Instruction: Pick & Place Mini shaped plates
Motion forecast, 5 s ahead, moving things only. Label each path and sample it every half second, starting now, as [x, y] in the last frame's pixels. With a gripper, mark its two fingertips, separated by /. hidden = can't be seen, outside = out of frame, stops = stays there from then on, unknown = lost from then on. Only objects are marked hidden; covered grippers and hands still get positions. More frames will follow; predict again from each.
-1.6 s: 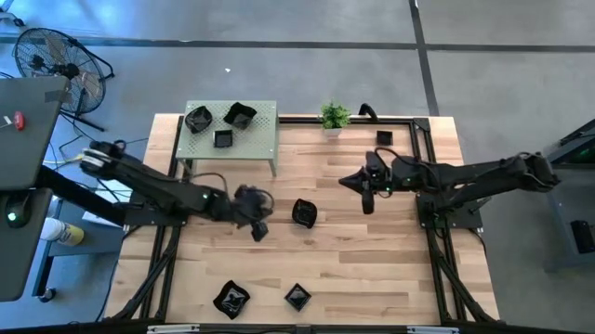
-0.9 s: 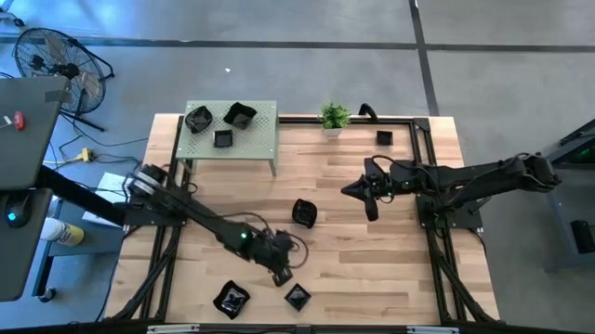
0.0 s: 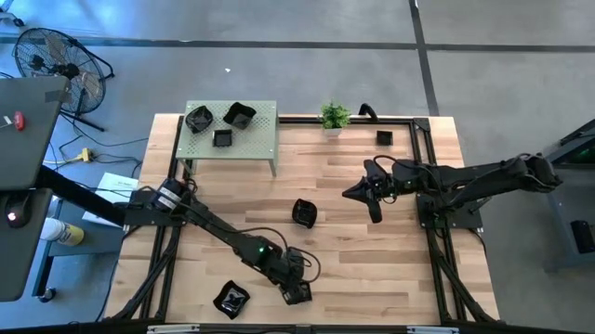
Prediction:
small black square plate: [297, 297] [300, 277] [303, 257] [298, 230] [263, 174] [242, 147] [229, 139] [219, 133] stops
robot's left gripper: [291, 284]/[294, 289] [294, 286]/[294, 286] [293, 277]/[293, 277] [292, 232]/[292, 232] [259, 178]/[259, 178] [219, 147]/[219, 147] [214, 145]/[214, 145] [211, 140]/[211, 140] [209, 139]/[210, 139] stops
robot's right gripper: [342, 195]/[342, 195] [342, 195]/[342, 195] [342, 195]/[342, 195] [342, 193]/[342, 193] [341, 188]/[341, 188] [342, 181]/[342, 180] [342, 177]/[342, 177] stops

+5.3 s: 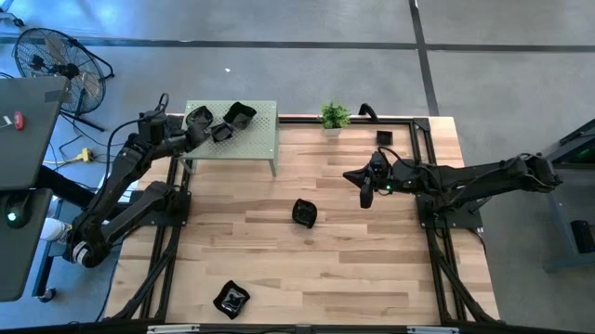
robot's left gripper: [210, 135]/[210, 135] [219, 133]/[220, 134] [227, 131]/[229, 132] [230, 138]/[232, 140] [220, 132]/[226, 138] [224, 134]/[228, 138] [223, 136]/[224, 136] [220, 134]/[220, 134] [216, 133]/[220, 139] [225, 134]/[226, 135] [223, 127]/[223, 127]

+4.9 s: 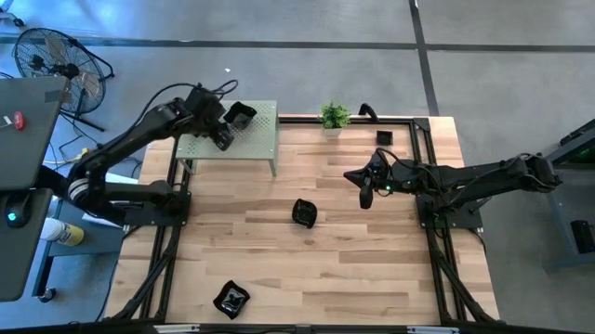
black rounded mini dish: [304, 213] [304, 213] [304, 213] [304, 213] [304, 213] [304, 213] [304, 213] [304, 214] [301, 211] [291, 192] [281, 173]
robot's left gripper: [222, 127]/[223, 127] [224, 135]/[224, 135] [223, 137]/[223, 137] [255, 156]/[255, 156] [273, 202]/[273, 202] [285, 205]/[290, 206] [290, 209]/[295, 210] [292, 210]/[295, 211] [293, 212]/[293, 212] [284, 197]/[284, 197] [270, 168]/[270, 168]
robot's right gripper: [343, 175]/[343, 175] [343, 175]/[343, 175] [343, 175]/[343, 175] [345, 184]/[345, 184] [345, 191]/[346, 191] stops

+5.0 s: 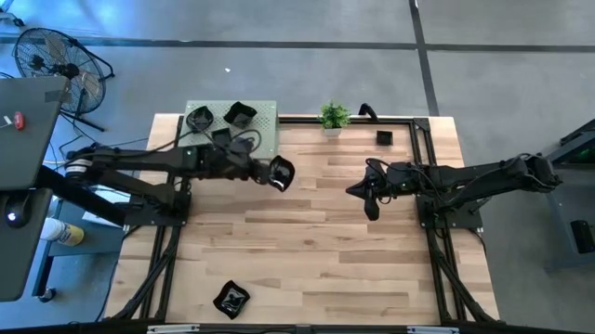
black rounded mini dish: [281, 173] [259, 143] [217, 122] [200, 115] stops
robot's left gripper: [270, 168]/[270, 168] [247, 137]/[247, 137] [201, 116]/[201, 116] [182, 112]/[182, 112] [177, 105]/[177, 105] [178, 108]/[178, 108] [179, 109]/[180, 109] [180, 111]/[181, 111] [180, 112]/[185, 113] [221, 113]/[221, 113] [264, 169]/[264, 169]
robot's right gripper: [346, 192]/[346, 191] [346, 191]/[346, 191] [345, 191]/[346, 190] [345, 191]/[346, 190] [346, 187]/[346, 187] [344, 184]/[344, 184] [343, 183]/[343, 182] stops

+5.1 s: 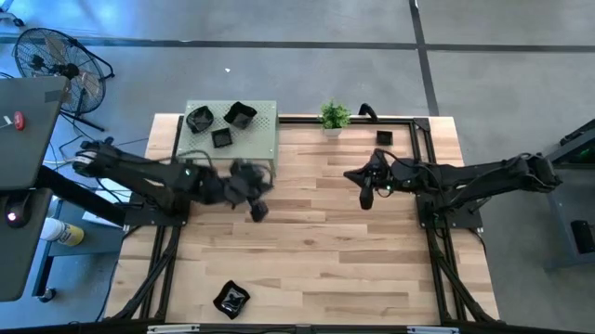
small black square plate: [384, 137] [384, 137] [384, 137] [384, 137] [383, 138] [380, 139] [374, 140] [371, 142] [360, 152] [355, 154] [353, 154]
robot's left gripper: [272, 182]/[272, 182] [282, 210]/[282, 210] [281, 204]/[281, 204] [277, 197]/[277, 197] [264, 192]/[264, 192] stops
robot's right gripper: [343, 175]/[343, 175] [366, 146]/[366, 146] [388, 136]/[391, 136] [388, 135]/[394, 135] [381, 136]/[387, 137] [378, 139]/[381, 139] [374, 140]/[378, 140] [373, 142]/[374, 142] [364, 153]/[364, 153] [360, 152]/[365, 151] [356, 154]/[360, 154]

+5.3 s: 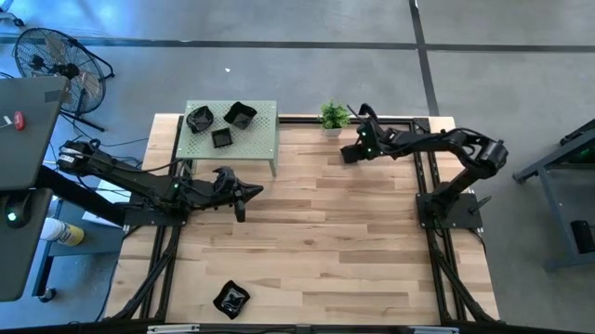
small black square plate: [351, 154] [339, 163] [305, 195] [268, 211] [259, 213] [259, 213] [259, 213] hidden hidden hidden hidden
robot's left gripper: [264, 188]/[264, 188] [264, 188]/[264, 188] [261, 190]/[261, 190] [260, 200]/[260, 200] [259, 200]/[259, 200] [256, 204]/[256, 204] [265, 213]/[265, 213] [268, 220]/[271, 224] [264, 221]/[265, 222] [258, 217]/[259, 218] [252, 215]/[257, 221]
robot's right gripper: [355, 153]/[355, 153] [345, 161]/[345, 161] [316, 193]/[316, 193] [272, 206]/[272, 206] [266, 207]/[268, 206] [284, 190]/[284, 189] [330, 179]/[330, 178] [344, 177]/[344, 177] stops

